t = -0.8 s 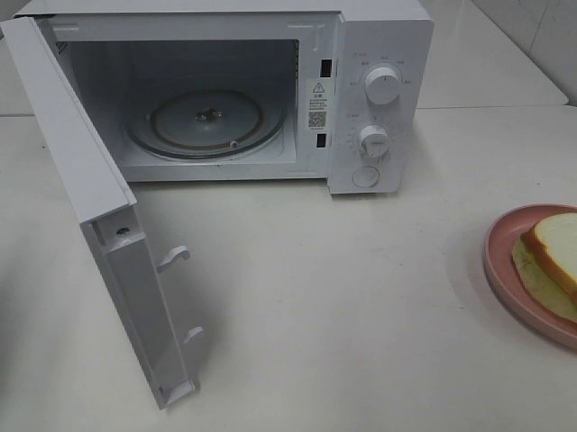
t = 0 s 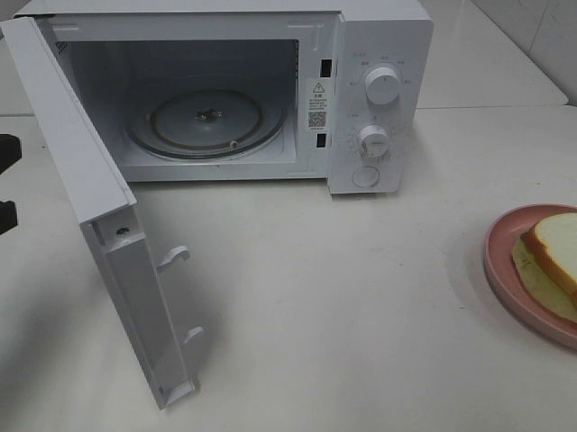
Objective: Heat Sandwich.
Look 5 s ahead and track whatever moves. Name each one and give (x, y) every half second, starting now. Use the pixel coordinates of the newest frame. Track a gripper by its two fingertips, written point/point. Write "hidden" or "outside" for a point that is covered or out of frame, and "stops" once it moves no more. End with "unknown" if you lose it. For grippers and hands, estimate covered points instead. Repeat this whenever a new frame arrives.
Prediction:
white microwave door: (97, 198) (135, 175) (168, 151) (181, 125) (183, 112) stops
black robot gripper: (20, 147)/(16, 214) (85, 141)/(94, 201) (148, 131)/(170, 182) (201, 105)/(238, 142) (232, 83)/(274, 116) (264, 84)/(305, 119) (263, 87)/(305, 120) (255, 103)/(291, 130) (285, 153)/(295, 175) (261, 212)/(270, 247) (193, 236)/(185, 288)

